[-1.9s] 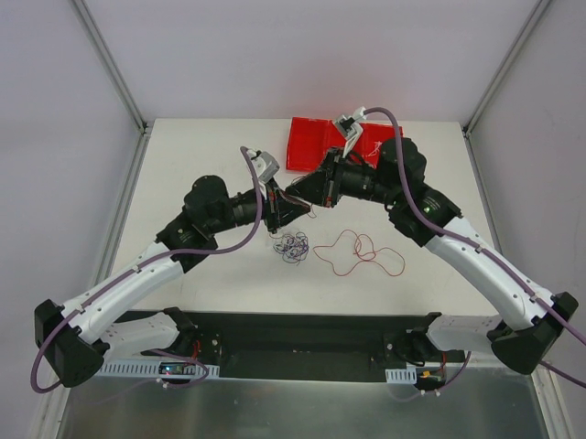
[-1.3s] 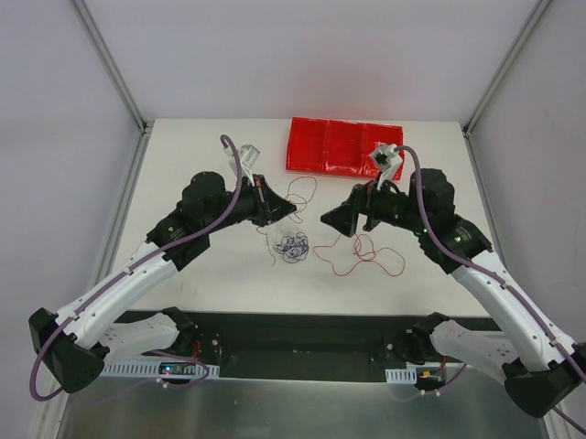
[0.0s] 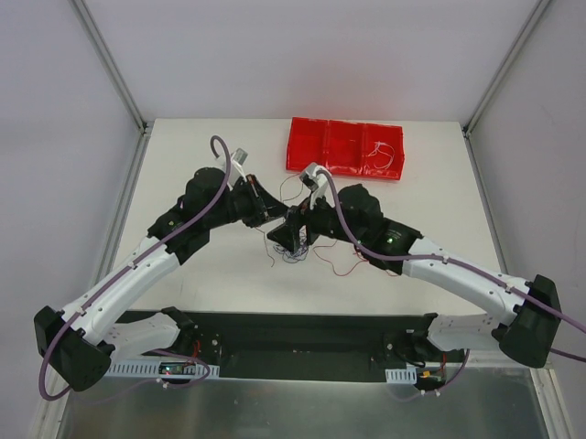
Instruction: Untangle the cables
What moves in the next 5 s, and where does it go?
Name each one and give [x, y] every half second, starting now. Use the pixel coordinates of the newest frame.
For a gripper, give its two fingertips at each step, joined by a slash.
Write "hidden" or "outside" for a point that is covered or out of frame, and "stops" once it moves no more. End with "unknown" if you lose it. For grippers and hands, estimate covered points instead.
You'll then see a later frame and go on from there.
thin red cable: [282, 215] [278, 213] [280, 216] [277, 225] [270, 227] [263, 229] [279, 219] [302, 189] [326, 153] [332, 145] [335, 142]
purple and white cable tangle: [292, 246] [292, 246] [292, 246] [292, 246] [292, 246] [292, 246] [292, 246] [292, 245] [293, 242] [299, 238] [302, 239]
robot's left gripper: [290, 209]/[291, 208] [286, 207]/[286, 207] [283, 205]/[284, 205] [279, 203]/[280, 203] [281, 205]/[282, 204] [282, 204]/[283, 204] [253, 205]/[276, 194] [228, 208]/[253, 201] [236, 212]/[262, 207] [267, 195]/[288, 201] [331, 169]/[341, 181]
robot's right gripper: [267, 235]/[283, 218] [264, 238]/[286, 218] [262, 243]/[280, 222] [253, 233]/[271, 218] [253, 227]/[266, 217] [258, 222]/[258, 222] [275, 213]/[275, 213] [304, 168]/[304, 168] [332, 55]/[332, 55] [338, 44]/[338, 44] [344, 74]/[344, 74]

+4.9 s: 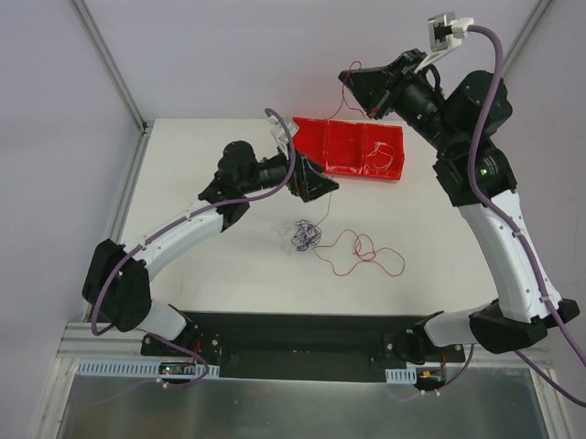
thin red cable: [337, 139] [322, 161] [307, 183] [295, 189] [290, 168] [283, 150] [273, 150] [274, 167] stops
purple and white cable tangle: [304, 235] [289, 264] [275, 294] [268, 298] [275, 260] [283, 232] [299, 250] stops
robot's left gripper: [325, 168]/[338, 183] [341, 188]/[341, 189] [281, 166]/[281, 167] [279, 143]/[280, 143] [279, 133]/[280, 133] [268, 109]/[268, 109] [261, 109]/[262, 109] [272, 129]/[273, 129] stops
robot's right gripper: [342, 73]/[342, 73] [353, 108]/[353, 108] [351, 211]/[351, 211] [321, 236]/[340, 224] [279, 242]/[302, 224] [291, 231]/[291, 231] [315, 216]/[343, 202] [297, 167]/[316, 154] [286, 167]/[300, 155] [305, 172]/[329, 160] [284, 168]/[306, 155]

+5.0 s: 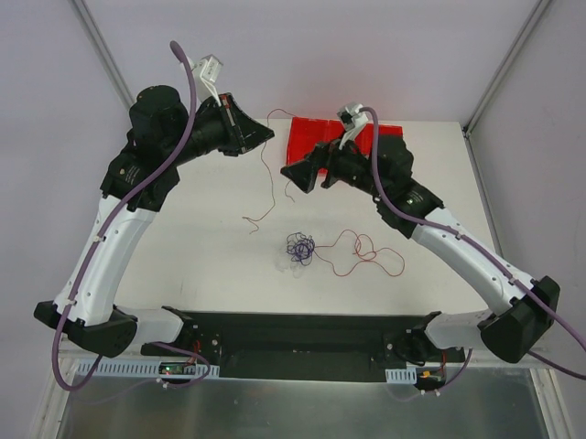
thin red cable: [275, 168] [273, 166] [275, 167] [276, 168] [276, 168] [273, 168] [274, 169] [273, 171] [269, 173] [276, 163] [302, 133]
robot's left gripper: [273, 131]/[274, 131] [272, 129]/[273, 129] [273, 129]/[274, 129] [272, 129]/[273, 129] [274, 131]/[275, 131] [275, 132]/[276, 132] [275, 132]/[276, 132] [274, 130]/[274, 130] [271, 130]/[272, 130] [264, 136]/[268, 135] [229, 163]/[261, 159]
robot's right gripper: [281, 169]/[303, 157] [255, 170]/[280, 156] [258, 168]/[274, 160] [271, 187]/[298, 166] [283, 178]/[301, 158] [268, 178]/[282, 159] [272, 174]/[291, 155] [262, 183]/[282, 164] [252, 180]/[272, 167] [265, 169]/[265, 169] [298, 128]/[298, 128]

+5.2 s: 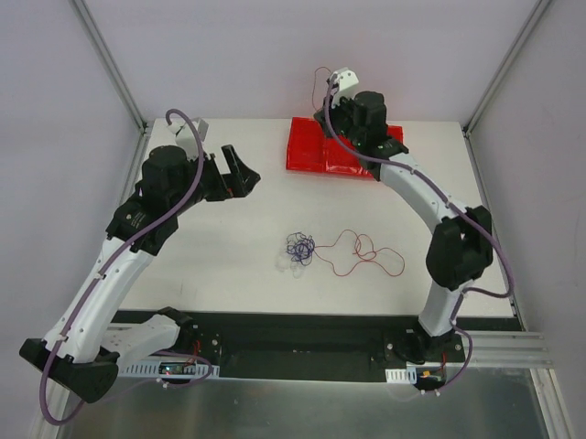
thin red cable: [324, 108] [341, 102] [339, 139] [344, 149] stops
robot's left gripper: [228, 177]/[259, 175] [237, 181]/[267, 181] [243, 179]/[273, 180] stops
robot's right gripper: [315, 115]/[315, 115] [341, 102]/[341, 102] [339, 136]/[339, 136] [338, 140]/[338, 140] [338, 154]/[338, 154] [336, 154]/[345, 154] [338, 133]/[359, 133] [374, 123]/[391, 131] [380, 129]/[392, 136] [381, 132]/[389, 136] [377, 134]/[377, 134]

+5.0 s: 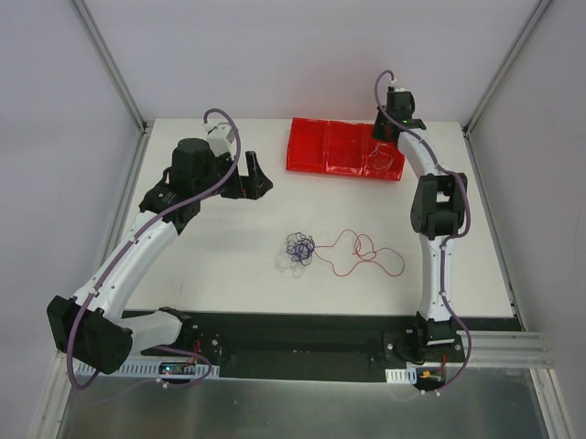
thin red cable: [344, 150] [337, 160] [343, 153] stops
robot's left gripper: [243, 180]/[272, 183] [244, 181]/[272, 184] [245, 181]/[272, 184] [246, 182]/[273, 185] [248, 183]/[274, 186] [258, 183]/[280, 184] [324, 172]/[337, 169] [329, 164]/[339, 162] [339, 160]/[340, 160] [342, 143]/[343, 143] [331, 143]/[339, 143]
robot's right gripper: [375, 135]/[375, 135] [340, 132]/[340, 132] [351, 144]/[351, 144] [345, 133]/[362, 131] [343, 154]/[367, 148] [375, 145]/[395, 152] [380, 146]/[392, 150] [384, 147]/[394, 152] [385, 145]/[385, 145] [356, 140]/[356, 140] [357, 134]/[357, 134]

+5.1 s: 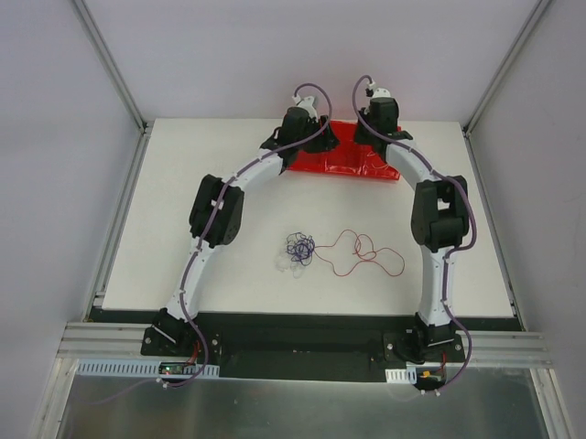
thin red cable: [359, 253] [359, 253] [359, 253] [359, 253] [359, 253] [359, 253] [359, 253] [371, 228] [383, 202] [350, 197] [359, 196]
robot's left gripper: [325, 142]/[337, 141] [294, 146]/[311, 139] [286, 137]/[304, 138] [276, 158]/[296, 160] [284, 163]/[304, 167] [302, 190]/[320, 197] [302, 190]/[320, 196] [301, 190]/[319, 197] [301, 185]/[317, 193] [308, 176]/[325, 189] [341, 202]/[342, 202]
robot's right gripper: [356, 134]/[356, 134] [340, 133]/[340, 133] [335, 148]/[336, 148] [337, 135]/[350, 137] [347, 156]/[370, 157] [376, 238]/[403, 243] [377, 246]/[400, 252] [378, 249]/[378, 249] [386, 192]/[386, 192] [374, 173]/[374, 173] [373, 169]/[373, 169]

